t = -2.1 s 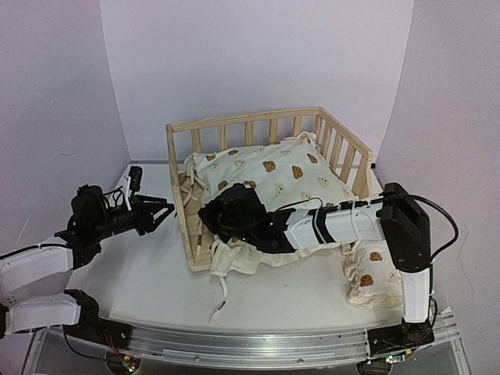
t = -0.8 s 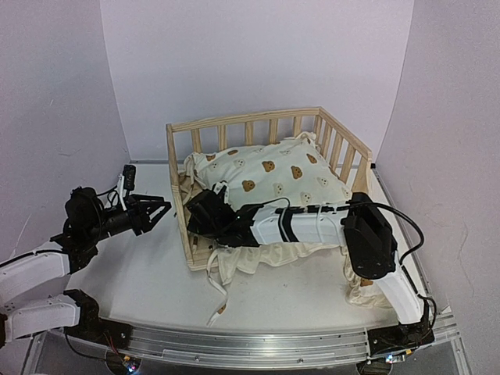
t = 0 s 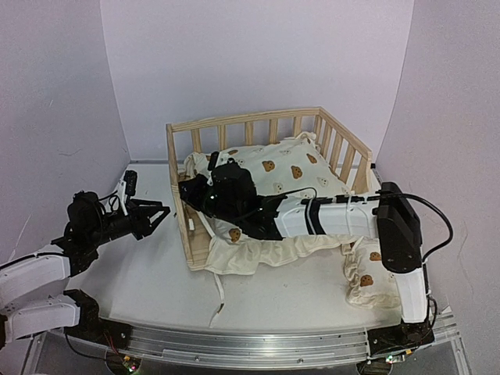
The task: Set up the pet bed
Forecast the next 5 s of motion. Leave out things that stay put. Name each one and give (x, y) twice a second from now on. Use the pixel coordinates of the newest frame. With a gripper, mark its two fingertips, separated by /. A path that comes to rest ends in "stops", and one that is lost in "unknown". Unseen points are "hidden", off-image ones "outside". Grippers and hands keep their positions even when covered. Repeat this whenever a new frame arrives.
robot's left gripper: (161, 204)/(168, 208) (166, 209)/(172, 212) (170, 207)/(174, 210) (174, 222)/(178, 225) (169, 222)/(172, 223) (175, 221)/(177, 223) (179, 220)/(179, 220) (173, 215)/(173, 215) (163, 218)/(163, 218) (162, 245)/(162, 245) (168, 265)/(168, 265)
robot's right gripper: (179, 188)/(179, 188) (174, 190)/(174, 190) (173, 197)/(173, 197) (178, 215)/(178, 215) (176, 215)/(176, 215) (175, 215)/(175, 215) (173, 214)/(174, 214) (176, 214)/(181, 216) (191, 250)/(215, 244) (161, 254)/(194, 228) (167, 235)/(198, 212)

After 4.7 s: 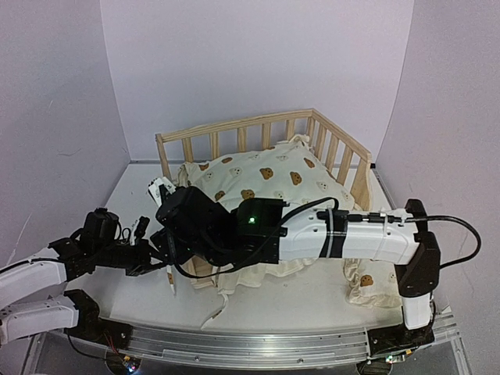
wooden pet bed frame: (262, 195) (262, 195) (253, 181) stops
large bear-print cushion with ruffle and ties: (268, 205) (268, 205) (268, 192) stops
robot's left gripper: (168, 261)/(168, 261) (170, 271)/(170, 271) (186, 288)/(186, 288) (204, 287)/(204, 287) (196, 283)/(196, 283) (194, 280)/(194, 280) (191, 278)/(191, 278) (188, 281)/(188, 281) (184, 285)/(184, 285) stops
robot's right gripper: (161, 237)/(190, 215) (171, 235)/(197, 215) (189, 211)/(195, 207) (211, 222)/(229, 208) (231, 259)/(256, 237) (231, 288)/(253, 263) (238, 322)/(237, 299) (231, 303)/(231, 300) (175, 247)/(175, 247) (150, 221)/(150, 221) (165, 237)/(165, 237)

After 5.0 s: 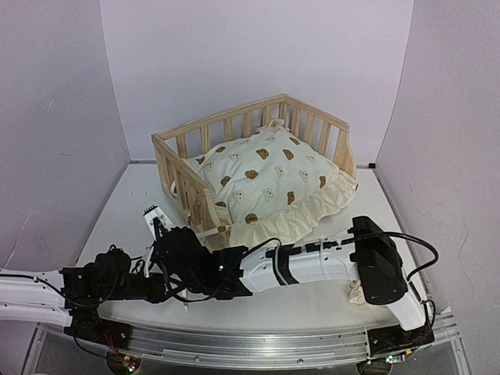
robot's left gripper: (184, 286)/(184, 286) (183, 283)/(183, 283) (184, 279)/(184, 279) (184, 277)/(184, 277) (186, 276)/(186, 276) (186, 276)/(186, 276) (187, 277)/(187, 277) (187, 277)/(187, 277) (187, 276)/(187, 276) stops
robot's right gripper: (165, 237)/(165, 237) (191, 247)/(191, 247) (187, 251)/(188, 251) (173, 242)/(175, 241) (175, 241)/(178, 239) (177, 256)/(187, 249) (200, 292)/(208, 281) (189, 285)/(196, 277) (180, 277)/(191, 267) (183, 266)/(185, 264) (212, 278)/(212, 278)

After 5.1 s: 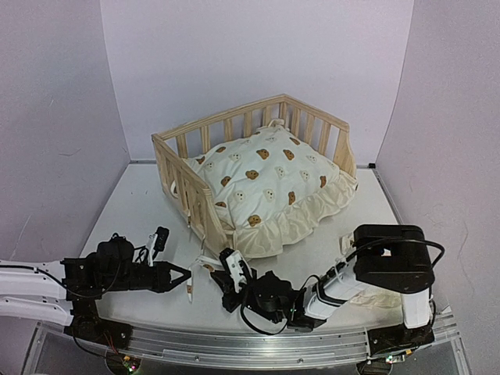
robot's left gripper: (189, 274)/(189, 274) (196, 278)/(196, 278) (198, 279)/(198, 279) (197, 275)/(197, 275) (195, 273)/(195, 273) (192, 274)/(192, 274) (189, 271)/(189, 271) (188, 272)/(188, 272) (187, 268)/(195, 268) (193, 268)/(202, 267) (205, 267)/(212, 268)
robot's right gripper: (212, 274)/(213, 274) (216, 290)/(216, 289) (215, 281)/(215, 281) (194, 259)/(194, 259) (206, 260)/(206, 260) (208, 243)/(208, 243) (205, 248)/(205, 247) (218, 261)/(218, 260) (220, 263)/(220, 263) (224, 268)/(224, 268) (224, 269)/(224, 269)

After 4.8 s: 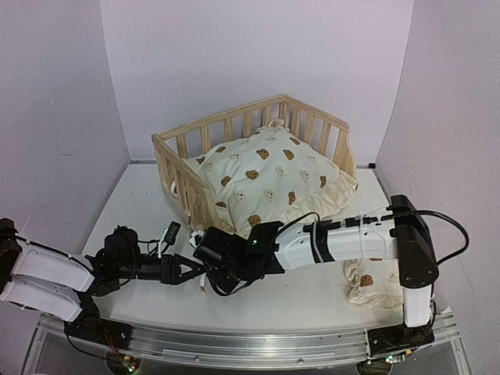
robot's left gripper: (198, 268)/(205, 269) (210, 266)/(214, 267) (215, 268)/(215, 268) (216, 266)/(216, 266) (219, 265)/(219, 265) (217, 268)/(217, 268) (217, 269)/(217, 269) (218, 270)/(218, 270) (218, 270)/(218, 270) (217, 270)/(217, 270) (206, 274)/(215, 268)
robot's right gripper: (224, 269)/(224, 269) (224, 269)/(224, 268) (224, 269)/(224, 269) (232, 278)/(246, 264) (246, 295)/(253, 279) (229, 288)/(236, 272) (223, 279)/(229, 270) (220, 271)/(224, 266) (221, 271)/(225, 267) (225, 271)/(227, 269) (225, 271)/(226, 270)

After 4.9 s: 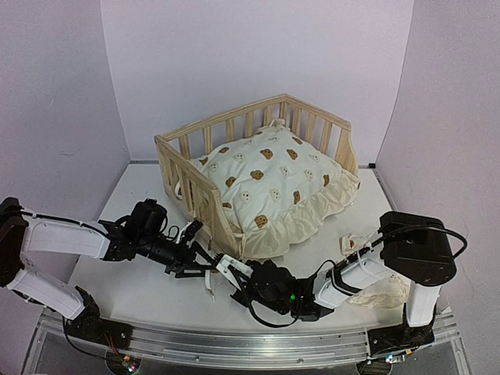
robot's left gripper: (207, 273)/(217, 267) (215, 290)/(222, 289) (213, 286)/(213, 286) (204, 260)/(204, 260) (192, 236)/(192, 236) (187, 226)/(187, 226) (185, 235)/(185, 235) (187, 248)/(187, 248) (189, 254)/(189, 254) (196, 274)/(196, 274) (189, 276)/(197, 273)
robot's right gripper: (225, 270)/(226, 270) (225, 271)/(225, 270) (225, 271)/(225, 270) (235, 279)/(236, 279) (240, 279)/(240, 279) (243, 278)/(244, 277) (247, 275)/(248, 275) (242, 289)/(243, 289) (227, 295)/(228, 295) (219, 293)/(219, 292) (230, 312)/(245, 293)

